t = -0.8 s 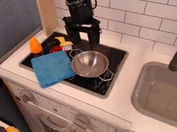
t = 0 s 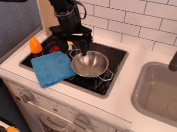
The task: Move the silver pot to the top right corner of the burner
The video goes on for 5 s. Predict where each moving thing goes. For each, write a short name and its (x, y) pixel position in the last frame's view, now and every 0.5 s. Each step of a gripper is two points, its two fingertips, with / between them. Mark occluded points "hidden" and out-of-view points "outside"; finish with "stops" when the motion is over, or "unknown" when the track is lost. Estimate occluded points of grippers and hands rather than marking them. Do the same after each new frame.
silver pot: (90, 64) (90, 64) (90, 64) (90, 64) (93, 65) (94, 66) (100, 59) (106, 52) (112, 44) (114, 48) (114, 49)
black robot gripper: (64, 53)/(84, 56) (62, 66)/(83, 67) (64, 73)/(85, 73) (67, 75)/(86, 74) (73, 72)/(82, 72) (76, 70)/(80, 70) (82, 64)/(86, 64) (89, 57)/(92, 57) (95, 50)/(99, 49) (98, 54)/(102, 53) (96, 57)/(103, 53)

